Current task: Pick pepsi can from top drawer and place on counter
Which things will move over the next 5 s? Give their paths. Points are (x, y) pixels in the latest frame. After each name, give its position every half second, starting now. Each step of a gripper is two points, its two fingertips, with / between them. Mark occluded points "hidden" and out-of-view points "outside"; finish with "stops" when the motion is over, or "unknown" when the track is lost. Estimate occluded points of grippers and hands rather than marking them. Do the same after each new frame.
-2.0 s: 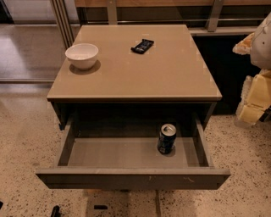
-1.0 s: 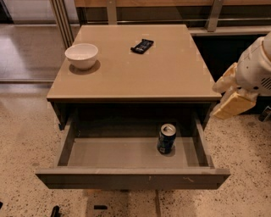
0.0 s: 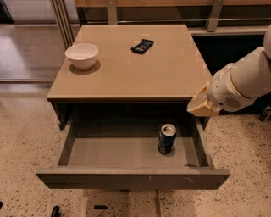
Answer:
blue pepsi can: (167, 139) (167, 139) (167, 139) (167, 139) (167, 139) (167, 139) (167, 139) (167, 139) (166, 138) (165, 135) (164, 133)
robot gripper with yellow fingers: (188, 111)/(189, 106) (189, 119)/(191, 114) (186, 130)/(191, 115) (181, 141)/(191, 113) (176, 153)/(192, 111) (168, 151)/(183, 116) (163, 151)/(177, 119) (162, 148)/(173, 123) (161, 144)/(170, 123) (161, 141)/(169, 122) (161, 137)/(169, 120)

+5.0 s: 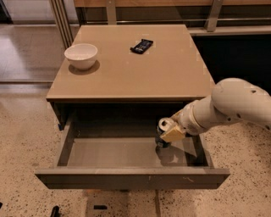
blue pepsi can: (164, 133) (162, 120) (161, 116) (163, 106) (165, 92) (164, 87) (161, 78) (154, 72) (150, 72) stops
robot gripper with yellow fingers: (161, 137)/(169, 120) (158, 124)/(164, 109) (157, 120)/(163, 106) (157, 107)/(164, 95) (160, 92)/(166, 81) (158, 87)/(164, 76) (155, 77)/(161, 67) (148, 72)/(155, 61) (144, 71)/(150, 61) stops

